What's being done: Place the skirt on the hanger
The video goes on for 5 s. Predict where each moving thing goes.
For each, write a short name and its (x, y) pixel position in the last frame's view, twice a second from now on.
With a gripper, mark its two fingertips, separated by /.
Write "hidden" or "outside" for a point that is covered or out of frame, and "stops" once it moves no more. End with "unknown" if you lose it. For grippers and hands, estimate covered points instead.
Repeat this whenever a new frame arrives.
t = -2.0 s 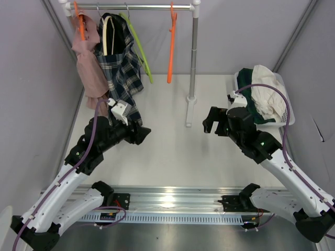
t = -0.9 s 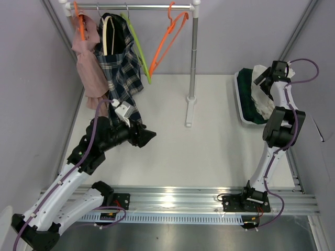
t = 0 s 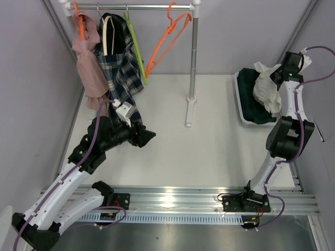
white ruffled skirt: (274, 85) (257, 66) (194, 127) (192, 145) (193, 145) (195, 143) (194, 143) (193, 144) (198, 146) (199, 146) (198, 140)
robot's left gripper: (146, 127)/(155, 133) (145, 127)/(155, 133) (146, 126)/(155, 131) (154, 137)/(163, 141) (153, 144)/(162, 146) (147, 140)/(157, 141) (148, 141)/(158, 142) (157, 151)/(166, 153) (176, 174)/(184, 178) (187, 173)/(196, 174) (192, 169)/(192, 169)
robot's right gripper: (277, 79)/(277, 79) (259, 58)/(259, 58) (202, 116)/(203, 117) (197, 131)/(210, 135) (186, 159)/(196, 157) (178, 166)/(188, 162) (187, 159)/(187, 159) (205, 136)/(205, 136) (223, 151)/(223, 151) stops

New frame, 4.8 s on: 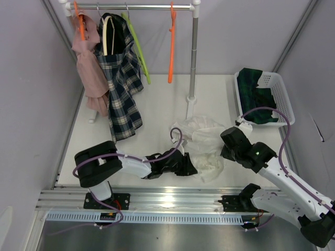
white ruffled skirt: (199, 146) (194, 126) (189, 106) (181, 135) (180, 146) stops
robot's left gripper: (194, 171)/(197, 172) (172, 136)/(172, 136) (153, 95)/(153, 95) (148, 131)/(148, 131) (151, 151)/(152, 151) (150, 138)/(157, 138) (155, 99)/(164, 103) (160, 47)/(178, 47) (163, 45)/(181, 46) (167, 47)/(178, 49) (168, 46)/(169, 46)
robot's right gripper: (224, 151)/(224, 151) (221, 128)/(221, 128) (222, 77)/(222, 77) (215, 138)/(215, 138) (210, 154)/(212, 155) (206, 146)/(213, 150) (205, 145)/(213, 148) (206, 143)/(213, 146) stops

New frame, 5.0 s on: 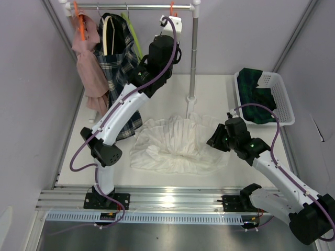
orange plastic hanger: (170, 41) (163, 38) (160, 44) (165, 77) (167, 118) (166, 130) (163, 136) (160, 145) (161, 156) (164, 154) (166, 154)
robot's left gripper: (168, 46)/(169, 46) (162, 38)/(163, 38) (158, 46)/(159, 46) (157, 77)/(158, 77) (154, 121)/(154, 122) (150, 133)/(151, 134) (148, 138)/(149, 139) (145, 146)/(146, 147) (147, 157)/(148, 157) (151, 154)/(151, 154) (154, 154)/(154, 155)
robot's right gripper: (208, 142)/(212, 144) (208, 142)/(212, 144) (208, 142)/(212, 144) (211, 145)/(215, 146) (208, 163)/(213, 163) (208, 163)/(216, 163) (206, 161)/(214, 161) (209, 156)/(212, 156) (209, 152)/(210, 152) stops

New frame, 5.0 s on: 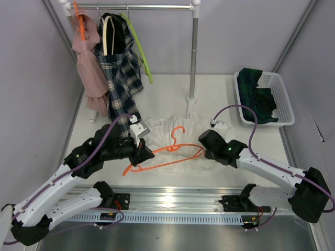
orange plastic hanger: (166, 154) (167, 155) (168, 156) (169, 155) (169, 154) (170, 153) (171, 153) (171, 152) (172, 149) (174, 153) (174, 154)
robot's left gripper: (154, 154)/(154, 155) (154, 155)/(154, 156) (155, 156)/(155, 157) (156, 156)/(157, 157) (158, 154)/(158, 154) (157, 153)/(158, 154) (158, 154)/(158, 155) (159, 155)/(160, 156) (159, 152)/(159, 153) (161, 154)/(161, 155) (160, 156)/(160, 157)

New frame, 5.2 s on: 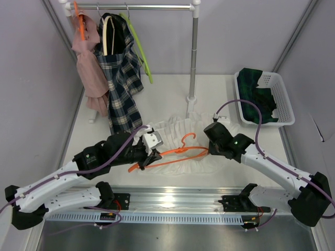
white ruffled skirt: (184, 145) (185, 145) (186, 146) (189, 147) (190, 147) (191, 147) (191, 148) (193, 149) (197, 150) (200, 152) (200, 152)
orange plastic hanger: (174, 154) (182, 150) (190, 148) (192, 150) (194, 151) (195, 151) (195, 152) (197, 153) (199, 155) stops
robot's left gripper: (161, 156)/(161, 156) (169, 151)/(170, 152) (178, 149)/(178, 150) (180, 152)/(181, 153) (181, 152)/(182, 153) (181, 153)/(182, 153) (182, 152)/(182, 153) (175, 148)/(181, 155) (156, 131)/(164, 135) (170, 154)/(174, 156) (176, 160)/(179, 162)
robot's right gripper: (212, 149)/(212, 149) (213, 145)/(213, 145) (211, 146)/(211, 146) (207, 152)/(214, 152) (197, 145)/(209, 144) (192, 139)/(203, 138) (198, 141)/(201, 141) (201, 141)/(202, 141) (205, 144)/(206, 144) stops

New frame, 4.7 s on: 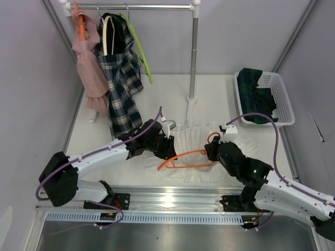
orange plastic hanger: (201, 156) (202, 157) (202, 157) (202, 156) (202, 156) (202, 156) (202, 156) (205, 152) (207, 150) (209, 149) (210, 149)
robot's left gripper: (173, 157)/(177, 158) (175, 161)/(179, 162) (174, 160)/(180, 162) (174, 161)/(180, 163) (175, 161)/(181, 163) (175, 160)/(182, 162) (178, 162)/(181, 162) (174, 162)/(174, 162) (166, 163)/(166, 163) (163, 156)/(163, 156) (162, 152)/(162, 152)
robot's right gripper: (206, 145)/(207, 145) (207, 146)/(208, 146) (207, 146)/(208, 146) (207, 146)/(208, 145) (207, 146)/(208, 145) (207, 146)/(208, 145) (207, 146)/(208, 145) (210, 144)/(211, 143) (213, 137)/(214, 137) (216, 138)/(217, 138) (218, 139)/(219, 140)

